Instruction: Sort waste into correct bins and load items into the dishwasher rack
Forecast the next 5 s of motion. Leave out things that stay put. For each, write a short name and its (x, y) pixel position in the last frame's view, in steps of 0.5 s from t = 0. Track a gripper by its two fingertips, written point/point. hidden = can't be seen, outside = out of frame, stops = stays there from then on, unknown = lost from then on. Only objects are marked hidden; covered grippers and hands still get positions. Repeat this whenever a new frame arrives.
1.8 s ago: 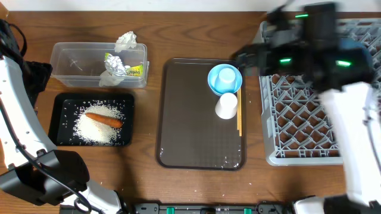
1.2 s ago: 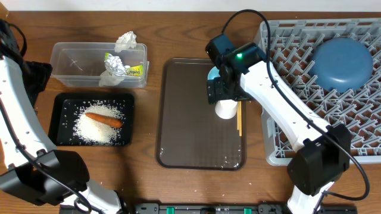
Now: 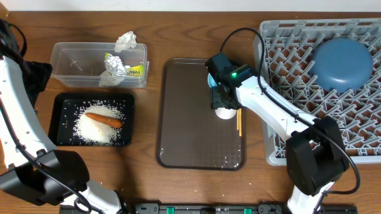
pale pink cup: (226, 106) (273, 93) (320, 80) (375, 71) hidden (377, 111) hidden hidden (374, 109) (374, 109) hidden
light blue cup: hidden hidden hidden (225, 77) (225, 77) (225, 77) (225, 77) (225, 77) (225, 77) (225, 77) (254, 51)
robot's right gripper: (218, 102)/(236, 102) (221, 103)/(237, 102) (271, 63)/(291, 66) outside outside outside (339, 44)/(364, 62) (225, 64)/(255, 62) (216, 73)/(240, 72) (214, 75)/(231, 74) (236, 48)/(254, 49)

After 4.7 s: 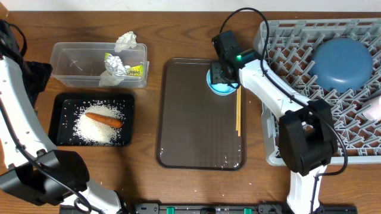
light blue cup: (224, 78) (274, 34) (365, 82) (355, 99) (351, 108) (351, 108) hidden (351, 108) stops
light blue bowl: (224, 79) (224, 79) (224, 79) (224, 79) (224, 79) (224, 79) (224, 79) (224, 80) (222, 82) (220, 82) (237, 65)
robot's right gripper: (215, 75)/(231, 75) (293, 24)/(313, 30) (370, 68)/outside (359, 84)/(376, 96) (362, 87)/outside (336, 75)/(353, 91) (257, 57)/(276, 59) (204, 72)/(219, 70) (199, 90)/(212, 87) (203, 89)/(203, 89) (250, 41)/(250, 41)

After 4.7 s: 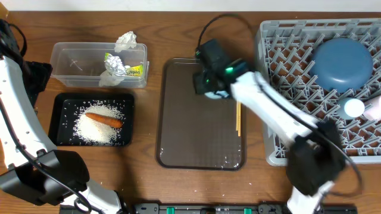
light blue bowl: (219, 82) (249, 54) (270, 34) (270, 41) (281, 45) (290, 53) (294, 62) (298, 72) hidden hidden hidden
robot's right gripper: (202, 80)/(202, 80) (275, 31)/(275, 31) (268, 29)/(268, 29) (272, 33)/(272, 33) (283, 38)/(283, 38) (294, 45)/(294, 45) (296, 52)/(296, 52) (304, 72)/(307, 76) (282, 67)/(292, 71) (236, 82)/(250, 82) (224, 97)/(235, 98)

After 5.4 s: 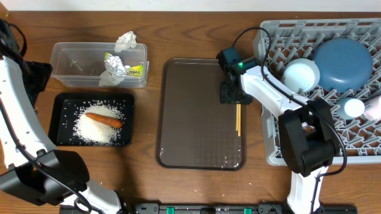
wooden chopstick: (238, 99) (236, 100) (236, 100) (246, 83) (256, 65) (276, 64) (274, 77) (273, 80) stops
robot's right gripper: (227, 99)/(240, 100) (227, 99)/(238, 100) (228, 102)/(238, 103) (228, 102)/(228, 102) (246, 71)/(246, 71) (277, 65)/(277, 65) (267, 73)/(282, 74) (233, 77)/(249, 77) (227, 92)/(242, 92) (226, 98)/(240, 98) (227, 100)/(241, 101)

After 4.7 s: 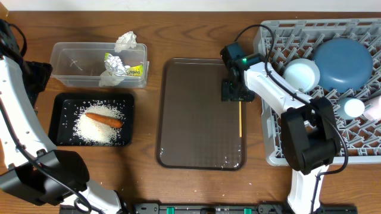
wooden chopstick: (240, 105) (240, 105) (233, 105) (232, 95) (261, 75) (281, 62) (273, 79) stops
robot's right gripper: (226, 98)/(241, 98) (228, 102)/(241, 103) (233, 103)/(233, 103) (233, 90)/(233, 90) (289, 50)/(289, 50) (277, 60)/(286, 60) (273, 73)/(287, 75) (264, 100)/(280, 102) (248, 129)/(279, 136) (253, 132)/(284, 141) (233, 121)/(260, 116)

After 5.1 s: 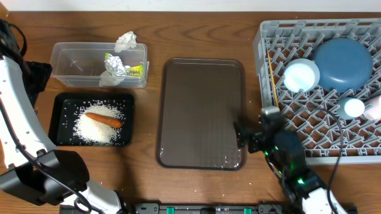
robot's left gripper: (32, 114)/(45, 83) (32, 114)/(45, 83) (32, 114)/(45, 83) (32, 114)/(45, 83) (32, 114)/(45, 83) (32, 114)/(45, 83) (32, 114)/(45, 83) (32, 116)/(45, 84) (47, 106)/(63, 76) (70, 99)/(92, 74) (94, 131)/(118, 116)
robot's right gripper: (235, 123)/(261, 116) (247, 131)/(274, 123) (262, 128)/(292, 122) (273, 123)/(306, 120) stops

